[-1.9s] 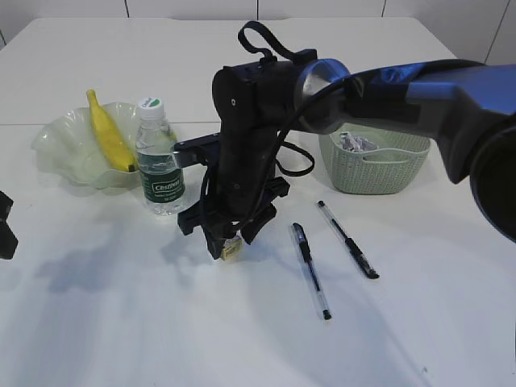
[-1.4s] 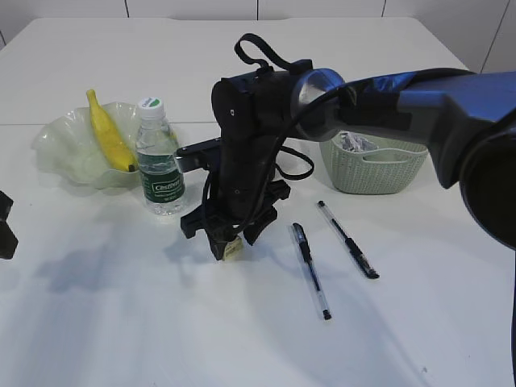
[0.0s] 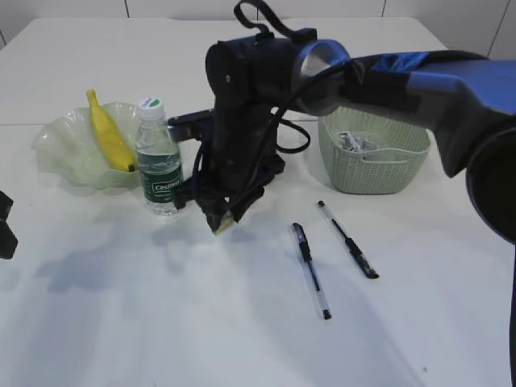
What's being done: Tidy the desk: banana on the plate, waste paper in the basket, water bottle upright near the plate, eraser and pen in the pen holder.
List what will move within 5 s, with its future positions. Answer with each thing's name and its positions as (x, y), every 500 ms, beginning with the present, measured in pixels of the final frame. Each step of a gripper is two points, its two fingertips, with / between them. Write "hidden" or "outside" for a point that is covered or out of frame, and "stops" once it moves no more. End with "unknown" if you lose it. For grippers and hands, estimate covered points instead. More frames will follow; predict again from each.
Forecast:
small yellowish eraser: (224, 223) (244, 157) (252, 113) (243, 96) hidden hidden (251, 152) (253, 155) (257, 161) (261, 167) (261, 167)
robot's left gripper: outside/(6, 251) outside/(6, 251) outside/(6, 251) outside/(6, 250) outside/(6, 250) outside/(6, 250) outside/(6, 250) outside/(5, 253) outside/(5, 254) outside outside
robot's right gripper: (216, 224)/(232, 218) (228, 145)/(244, 140) (246, 114)/(262, 110) (241, 90)/(257, 87) (243, 100)/(259, 97) (241, 102)/(259, 98) (245, 111)/(265, 106) (244, 113)/(268, 107) (260, 125)/(286, 120) (258, 128)/(285, 122) (329, 205)/(355, 192)

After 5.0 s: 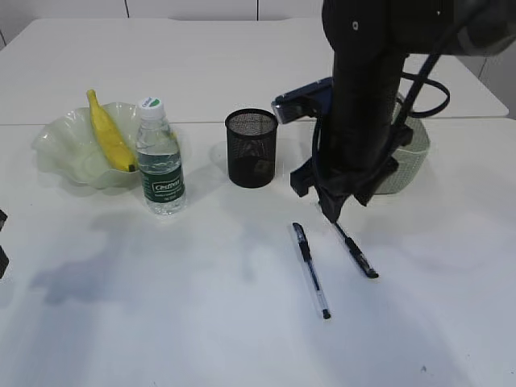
black gel pen: (311, 271) (311, 271) (311, 271) (311, 271) (311, 271) (311, 271) (312, 271) (304, 238) (283, 162) (263, 82) (251, 79)
robot's left gripper: outside outside outside outside outside outside outside/(0, 261) outside/(0, 261) outside/(0, 261) outside/(0, 260) outside
robot's right gripper: (333, 212)/(358, 198) (315, 252)/(343, 246) (296, 238)/(322, 235) (297, 255)/(320, 252) (295, 249)/(318, 247) (296, 261)/(319, 258) (305, 263)/(310, 262) (305, 260)/(308, 259) (283, 159)/(287, 159) (260, 72)/(264, 72) (250, 71)/(254, 70)

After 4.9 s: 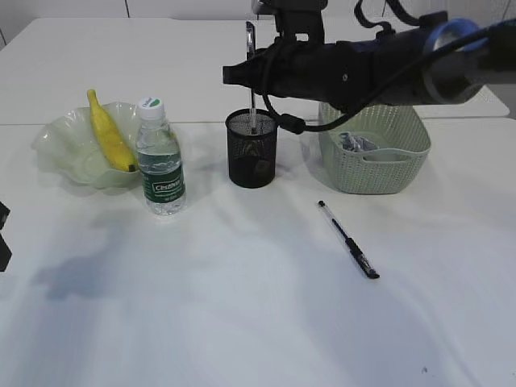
black gel pen: (252, 78) (249, 80) (248, 86) (250, 116) (252, 135) stops
robot's right gripper: (251, 72)/(255, 71) (249, 60)/(253, 60) (248, 77)/(252, 77) (247, 88)/(253, 87) (243, 89)/(258, 87) (249, 72)/(265, 71) (298, 117)/(316, 112) (355, 180)/(372, 173) (365, 250)/(381, 243) (356, 266)/(376, 256) (357, 274)/(378, 265)

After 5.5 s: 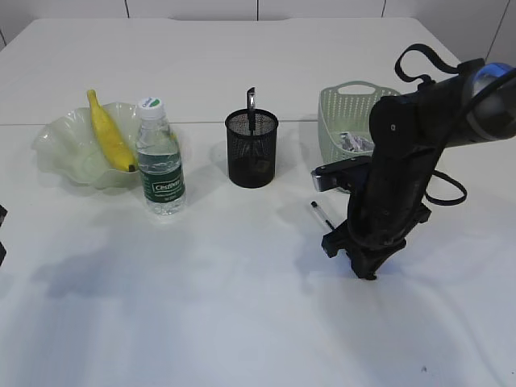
black gel pen: (343, 240) (372, 232) (387, 238) (381, 248) (364, 231) (352, 236) (328, 222) (304, 207) (288, 204) (276, 208) (274, 211)
robot's left gripper: outside outside (2, 270)/(32, 277) (64, 246)/(86, 266) (209, 174)/(220, 212) (259, 156)/(257, 202) (274, 155)/(261, 214) (277, 162)/(262, 219) (275, 162)/(258, 218) (271, 177)/(263, 204) (268, 184)/(264, 197)
robot's right gripper: (363, 272)/(368, 270) (390, 268)/(395, 266) (425, 266)/(429, 261) (425, 286)/(429, 280) (407, 270)/(411, 264) (395, 277)/(399, 272) (368, 247)/(373, 243) (345, 245)/(350, 241) (319, 247)/(324, 244) (315, 248)/(319, 245) (315, 249)/(320, 246)

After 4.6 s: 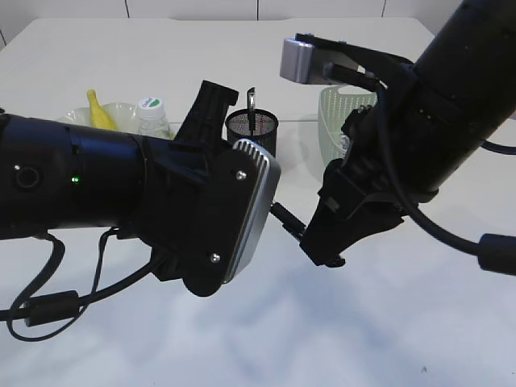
black gel pen: (275, 208) (273, 211) (272, 213) (270, 209) (269, 209) (269, 206) (275, 148) (249, 76) (216, 24) (246, 22) (264, 36)
robot's left gripper: (270, 179)/(263, 202) (266, 186)/(263, 195) (263, 192)/(262, 196) (263, 193)/(262, 196) (258, 192)/(257, 195) (255, 192)/(254, 195) (283, 178)/(284, 182) (243, 90)/(245, 92) (227, 45)/(229, 46) (259, 39)/(261, 40) (274, 51)/(276, 52)
robot's right gripper: (315, 249)/(319, 245) (315, 249)/(320, 246) (316, 247)/(320, 244) (307, 254)/(328, 238) (334, 235)/(359, 205) (399, 189)/(428, 173) (415, 182)/(446, 169) stops

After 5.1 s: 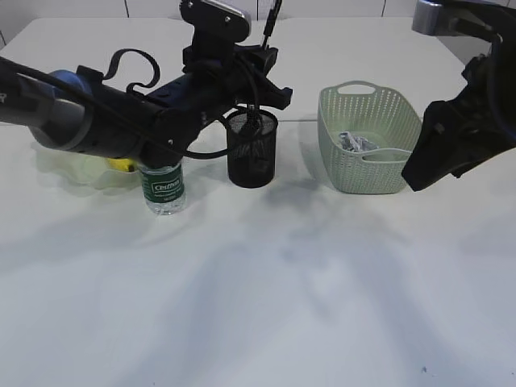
black gel pen: (266, 39) (267, 52) (266, 58) (265, 73) hidden hidden hidden hidden (245, 135) stops
robot's left gripper: (274, 55)/(276, 56) (275, 66)/(277, 67) (275, 74)/(277, 74) (271, 90)/(272, 91) (266, 92)/(268, 92) (263, 91)/(271, 94) (262, 89)/(272, 93) (262, 80)/(272, 84) (261, 61)/(272, 65) (255, 10)/(267, 14) (221, 20)/(234, 23)

